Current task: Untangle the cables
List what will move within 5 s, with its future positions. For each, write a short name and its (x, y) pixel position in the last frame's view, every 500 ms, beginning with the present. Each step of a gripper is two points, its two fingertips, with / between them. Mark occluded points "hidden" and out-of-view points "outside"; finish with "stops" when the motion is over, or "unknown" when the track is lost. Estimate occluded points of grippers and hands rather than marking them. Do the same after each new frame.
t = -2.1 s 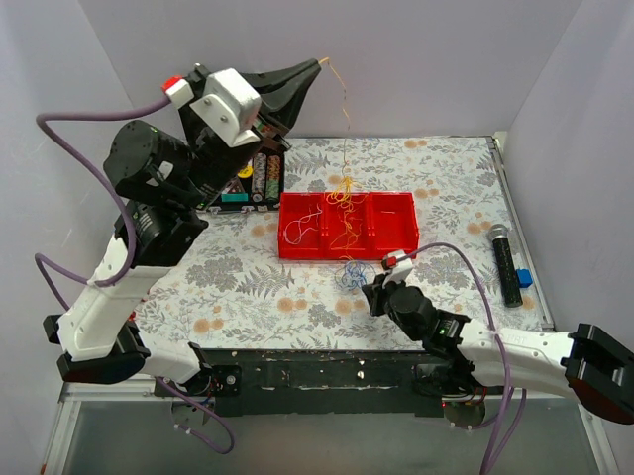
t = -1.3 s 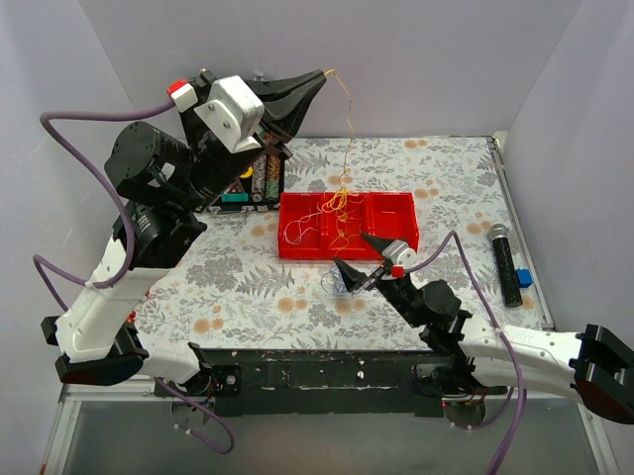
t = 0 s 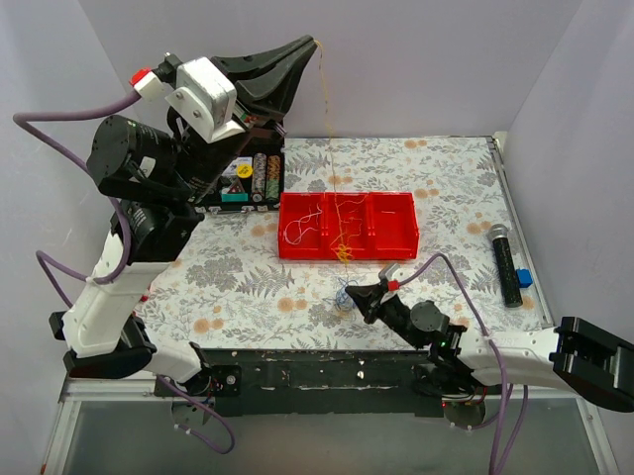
yellow cable: (339, 213) (335, 203) (273, 149) (329, 182) (358, 214) (353, 225) (350, 227) (356, 229) (348, 228) stops
yellow cable: (344, 285) (339, 303) (339, 301) (348, 294) (355, 290) stops
blue cable: (345, 298) (341, 308) (347, 313) (349, 312) stops
blue cable: (345, 298) (341, 308) (347, 313) (349, 312) stops
white cable: (344, 300) (340, 310) (345, 314) stops
robot's left gripper: (312, 36)/(315, 39) outside outside (348, 79)/(351, 82) (368, 126)/(370, 128) (357, 136)/(359, 137) (354, 136)/(355, 138) (354, 167)/(355, 168) (313, 161)/(315, 162) (309, 157)/(310, 158) (325, 173)/(326, 174)
robot's right gripper: (346, 285)/(346, 285) (344, 303)/(344, 303) (350, 316)/(350, 316) (357, 303)/(357, 303) (373, 300)/(373, 300) (377, 302)/(377, 302) (379, 302)/(379, 302) (378, 297)/(378, 297) stops

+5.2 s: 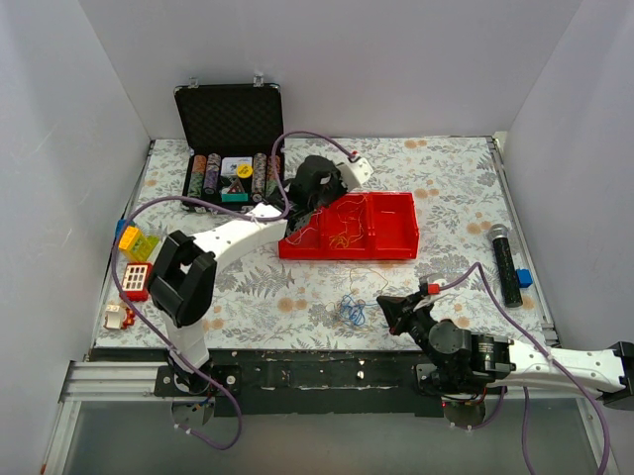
yellow cable: (357, 291) (357, 291) (357, 291) (357, 291) (355, 290) (347, 283) (355, 254) (368, 218) (377, 185) (376, 175) (371, 192)
blue cable: (352, 312) (352, 312) (352, 312) (352, 312) (352, 312) (351, 311) (349, 306) (352, 320) (351, 337) stops
blue cable: (352, 312) (352, 312) (352, 312) (352, 312) (352, 312) (351, 311) (349, 306) (352, 321) (351, 339) stops
white cable: (349, 313) (349, 313) (349, 313) (349, 313) (349, 313) (349, 312) (348, 307) (351, 321) (350, 338) stops
robot's left gripper: (336, 180)/(337, 181) (344, 217)/(345, 219) (344, 200)/(362, 228) (336, 172)/(346, 212) (356, 249)/(342, 288) (356, 265)/(356, 267) (367, 236)/(367, 238) (368, 187)/(368, 190) (349, 112)/(351, 115) (369, 127)/(371, 129) (374, 134)/(375, 136)
robot's right gripper: (379, 297)/(379, 297) (379, 297)/(379, 297) (378, 297)/(378, 297) (378, 287)/(378, 287) (365, 279)/(365, 279) (356, 277)/(356, 277) (345, 279)/(353, 274) (334, 289)/(340, 285) (345, 313)/(356, 306) (346, 306)/(357, 299) (354, 301)/(366, 295)

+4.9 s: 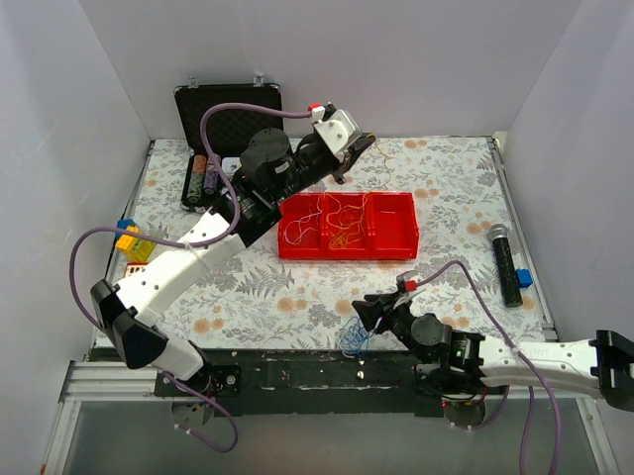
yellow cable: (365, 190) (397, 198) (369, 206) (364, 208) (359, 212) (359, 220) (364, 223) (364, 232) stops
robot's left gripper: (374, 136)/(375, 138) (356, 134)/(357, 136) (354, 143)/(355, 144) (358, 120)/(359, 122) (350, 157)/(351, 159) (341, 171)/(342, 172) (356, 193)/(357, 195) (348, 199)/(352, 205) (337, 174)/(354, 194) (325, 166)/(345, 188) (321, 176)/(340, 198)
robot's right gripper: (353, 301)/(364, 295) (358, 300)/(369, 295) (361, 300)/(372, 295) (361, 302)/(372, 297) (362, 301)/(372, 297) (363, 302)/(373, 298) (365, 302)/(375, 298) (366, 303)/(377, 298) (376, 282)/(395, 279) (386, 251)/(403, 254) (377, 214)/(395, 217)

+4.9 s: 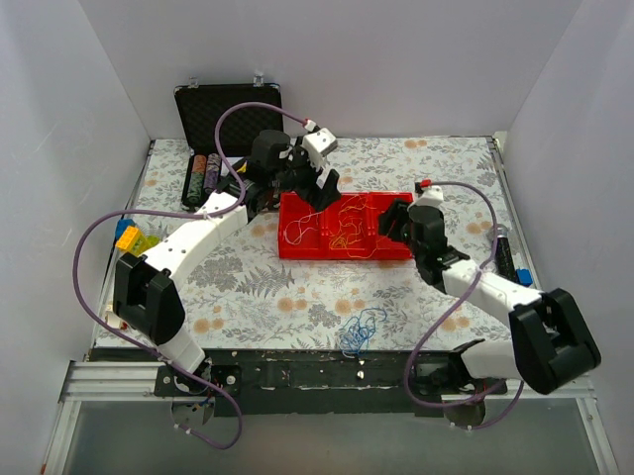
yellow cable: (364, 231) (364, 231) (364, 231) (360, 230) (350, 229) (347, 227) stops
blue cable: (361, 330) (361, 330) (361, 330) (361, 330) (361, 330) (361, 330) (361, 330) (360, 330) (358, 333) (361, 318) (358, 301)
blue cable: (355, 337) (355, 337) (355, 337) (355, 337) (355, 337) (355, 337) (355, 337) (355, 338) (354, 339) (359, 323) (358, 309)
white cable: (354, 337) (354, 337) (354, 337) (354, 337) (354, 337) (354, 337) (354, 337) (354, 338) (354, 339) (359, 323) (358, 306)
robot's left gripper: (322, 174)/(341, 196) (319, 176)/(338, 197) (319, 176)/(338, 197) (320, 176)/(339, 197) (320, 174)/(339, 195) (317, 173)/(336, 194) (320, 216)/(327, 245) (349, 320)/(335, 346) (359, 329)/(353, 339) (362, 316)/(361, 318) (365, 271)/(365, 273)
robot's right gripper: (379, 216)/(397, 219) (380, 224)/(395, 227) (385, 230)/(393, 232) (392, 219)/(392, 219) (356, 218)/(356, 218) (341, 209)/(349, 209) (350, 203)/(375, 203) (378, 251)/(399, 252) (387, 255)/(400, 256) (385, 257)/(403, 257) (373, 269)/(392, 257)

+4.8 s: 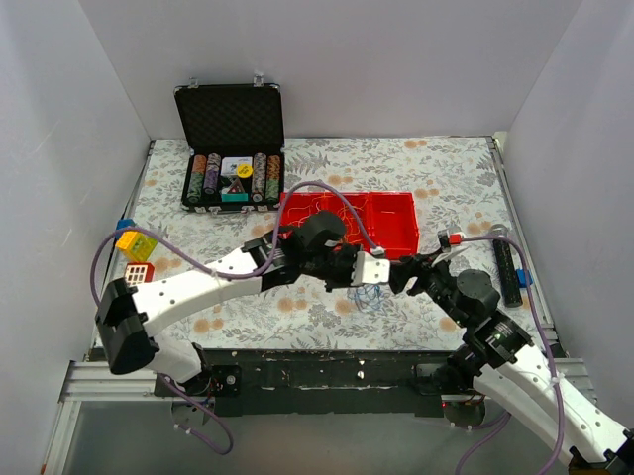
blue cable: (367, 295) (351, 302) (362, 275) (384, 229) (393, 200) (388, 202) (388, 201) (394, 204) (398, 214) (396, 227) (394, 234)
blue cable: (367, 298) (350, 314) (349, 299) stops
white cable: (367, 298) (351, 309) (357, 291) (370, 253) (374, 238) (365, 273) (358, 300) (356, 310) stops
robot's left gripper: (366, 281)/(366, 283) (367, 266)/(367, 268) (380, 244)/(380, 246) (393, 180)/(394, 183) (397, 157)/(398, 160) (398, 160)/(399, 163) (397, 158)/(398, 161) (400, 157)/(401, 159) (398, 182)/(399, 184) (402, 195)/(402, 197) (384, 181)/(401, 212)
robot's right gripper: (380, 263)/(400, 257) (362, 276)/(380, 256) (338, 277)/(353, 259) (346, 299)/(361, 287) (359, 280)/(378, 267) (351, 268)/(372, 248) (348, 256)/(370, 238) (380, 274)/(398, 266) (412, 263)/(423, 263) (417, 253)/(429, 255) (417, 250)/(430, 252)

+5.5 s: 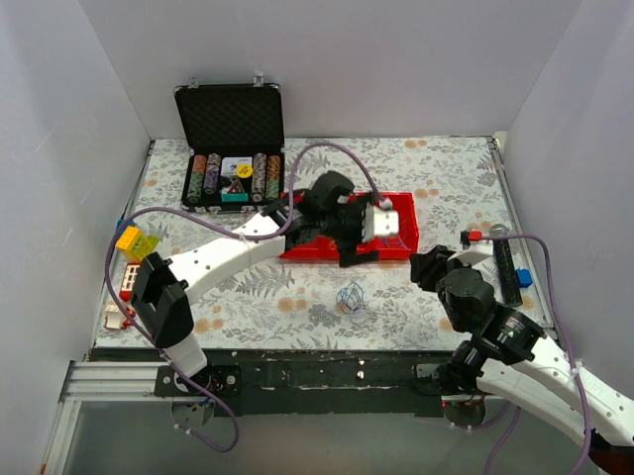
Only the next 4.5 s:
blue cable: (350, 296) hidden hidden (356, 297) (339, 290) (334, 298) (328, 302) (323, 303) (318, 304) (324, 277)
white cable: (356, 310) (356, 310) (359, 307) (362, 299) (352, 283) (347, 289) (355, 269) (338, 241) (302, 218) (297, 230)
robot's left gripper: (372, 224)/(373, 262) (374, 314)/(360, 340) (373, 315)/(370, 321) (396, 308)/(395, 309) (386, 274)/(386, 276) (382, 271)/(382, 273) (388, 256)/(388, 258) (311, 171)/(313, 173) (313, 201)/(314, 202) (301, 188)/(320, 204)
robot's right gripper: (411, 254)/(424, 257) (414, 258)/(427, 260) (419, 259)/(429, 261) (419, 254)/(429, 256) (384, 265)/(409, 263) (353, 291)/(369, 270) (348, 282)/(348, 282) (332, 310)/(350, 292) (327, 308)/(334, 301) (340, 277)/(340, 277)

